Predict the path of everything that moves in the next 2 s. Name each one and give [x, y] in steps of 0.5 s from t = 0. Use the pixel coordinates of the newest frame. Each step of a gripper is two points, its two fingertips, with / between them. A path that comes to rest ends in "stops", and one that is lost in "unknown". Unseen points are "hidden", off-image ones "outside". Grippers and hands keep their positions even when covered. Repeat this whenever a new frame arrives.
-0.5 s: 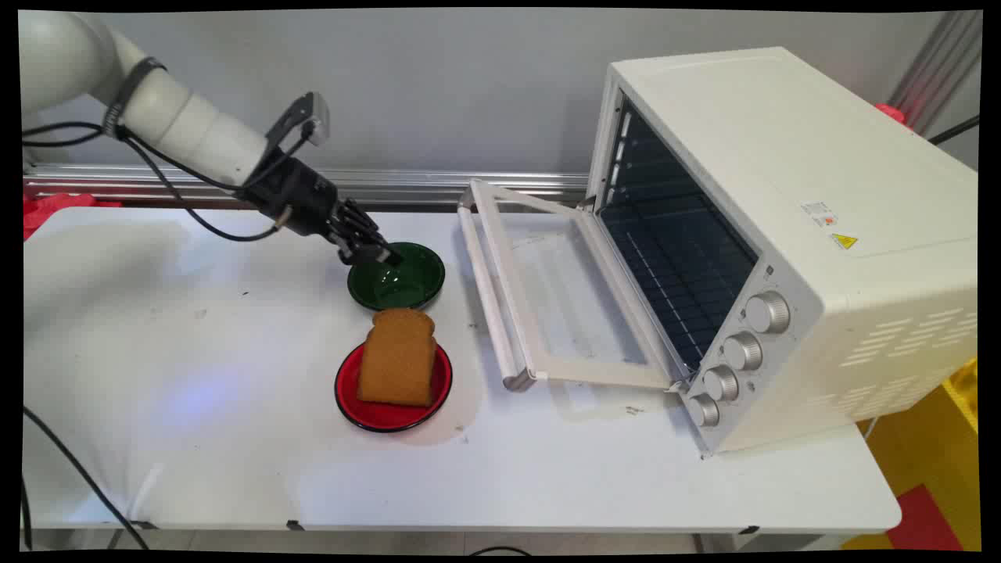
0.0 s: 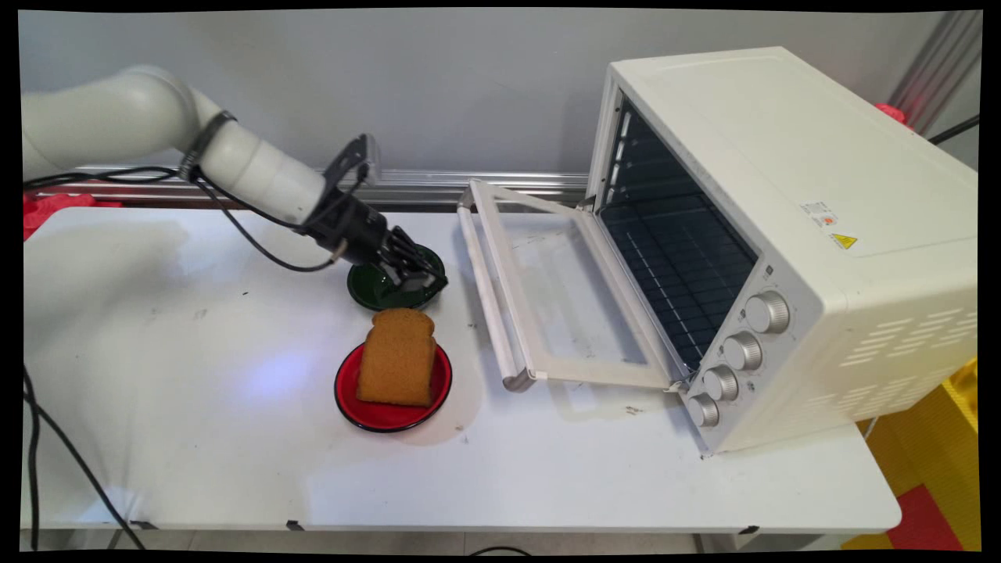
white-framed glass oven door: [563, 291] [563, 291] [569, 281] [577, 266] [586, 251]
black robot gripper: [447, 280]/[440, 288] [471, 289]/[466, 297] [491, 275]/[488, 284] [510, 250]/[507, 259] [528, 224]/[527, 233]

